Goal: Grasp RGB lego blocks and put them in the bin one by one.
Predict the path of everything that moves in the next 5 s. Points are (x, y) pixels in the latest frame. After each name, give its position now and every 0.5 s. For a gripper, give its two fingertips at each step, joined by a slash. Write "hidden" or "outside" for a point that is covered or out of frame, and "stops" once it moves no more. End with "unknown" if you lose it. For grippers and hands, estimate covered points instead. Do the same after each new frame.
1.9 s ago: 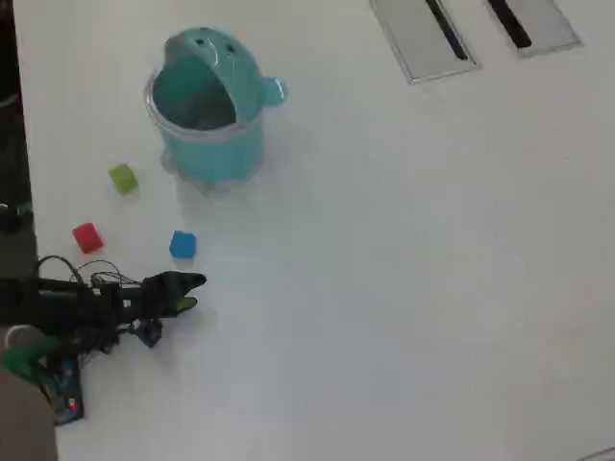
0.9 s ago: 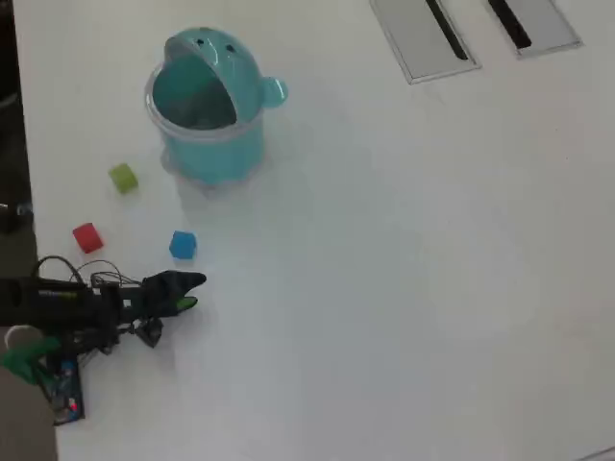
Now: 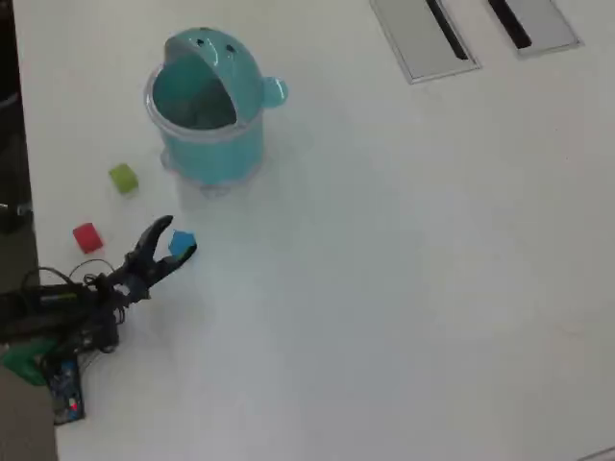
red block: (87, 237) (87, 237) (87, 237) (87, 237) (87, 237) (87, 237) hidden hidden (87, 237) (84, 234) (96, 196)
gripper: (179, 222)/(190, 237) (186, 198)/(198, 213) (187, 165)/(199, 184) (134, 169)/(153, 177) (103, 216)/(123, 213) (84, 248)/(104, 240) (84, 245)/(103, 237) (77, 243)/(94, 234) (80, 242)/(97, 234) (87, 243)/(97, 239) (91, 207)/(102, 205)

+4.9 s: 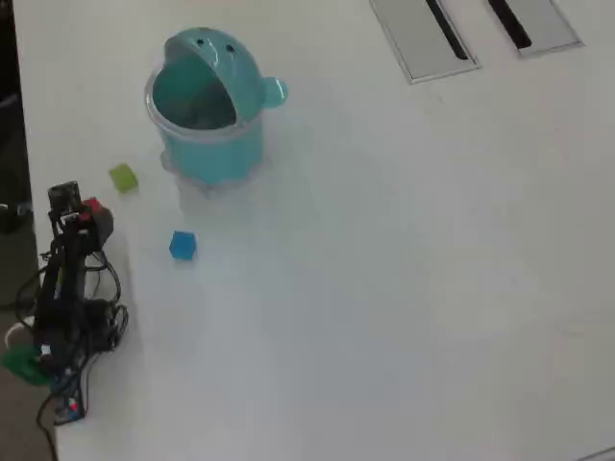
red block: (89, 211) (121, 135) (166, 87) (184, 102) (209, 123) stops
gripper: (89, 218)/(100, 215) (113, 136)/(124, 138) (162, 84)/(172, 87) (181, 86)/(192, 88) (147, 81)/(166, 83) (106, 120)/(126, 120) (95, 145)/(114, 142) (102, 161)/(120, 155) (109, 173)/(126, 167) (118, 182)/(134, 176) (125, 181)/(135, 177)

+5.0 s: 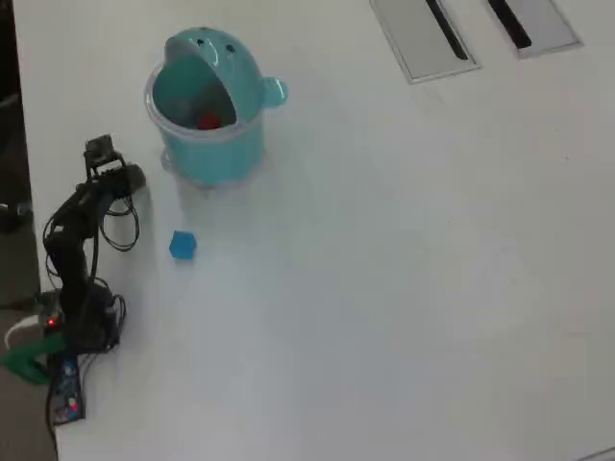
green block: hidden hidden hidden (156, 78) (184, 84) hidden hidden hidden hidden hidden hidden
gripper: (125, 181)/(135, 177) (117, 161)/(127, 158) (107, 98)/(118, 96) (166, 74)/(176, 73) (182, 85)/(192, 85) (179, 104)/(197, 103) (187, 131)/(203, 133) (173, 182)/(190, 184) (161, 223)/(178, 224) (164, 232)/(181, 233) (171, 239)/(188, 241)

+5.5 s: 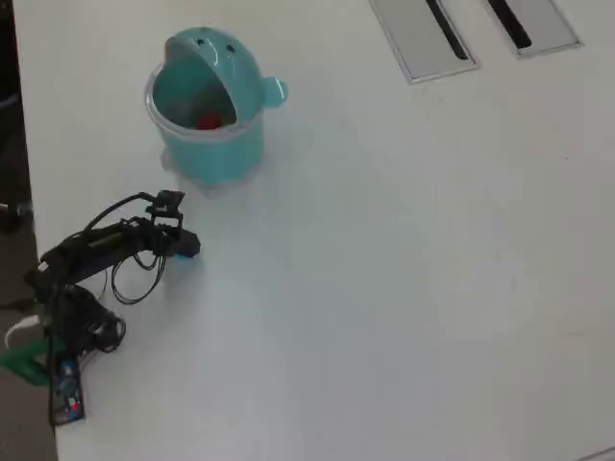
blue block: (183, 245) (187, 238) (147, 158) (161, 123) (173, 94) hidden hidden hidden hidden hidden hidden
gripper: (175, 247)/(189, 249) (181, 236)/(191, 237) (147, 160)/(157, 160) (143, 96)/(155, 98) (175, 88)/(185, 90) (174, 84)/(187, 87) (165, 108)/(181, 114) (163, 129)/(180, 138) (154, 129)/(172, 144) (160, 132)/(178, 151) (176, 143)/(190, 164)

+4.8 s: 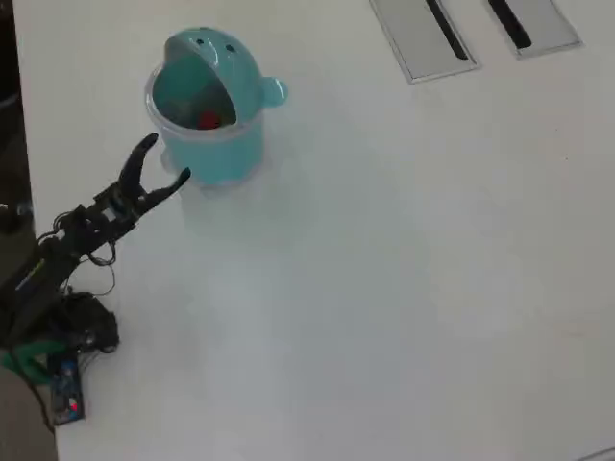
gripper: (170, 138)/(186, 159) (186, 153)/(198, 174) (200, 171)/(208, 189) (219, 200)/(222, 214) (228, 224)/(231, 237) (223, 236)/(226, 248) (215, 247)/(218, 258) (202, 255)/(206, 266) (201, 257)/(205, 268) (208, 273)/(204, 285) (207, 281)/(201, 292)

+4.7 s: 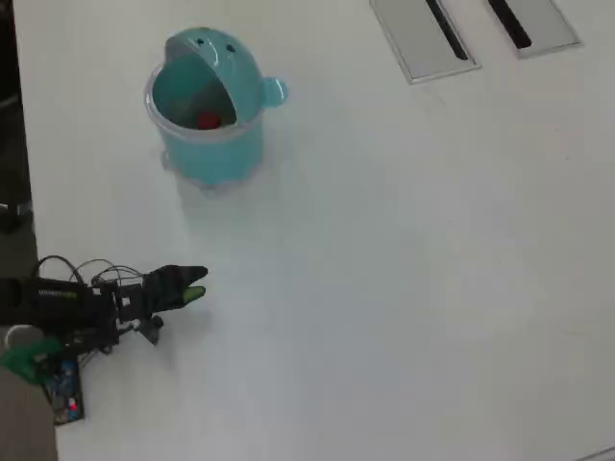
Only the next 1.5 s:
gripper: (208, 276)/(203, 288) (207, 283)/(201, 295) (205, 289)/(197, 300) (205, 289)/(196, 301)

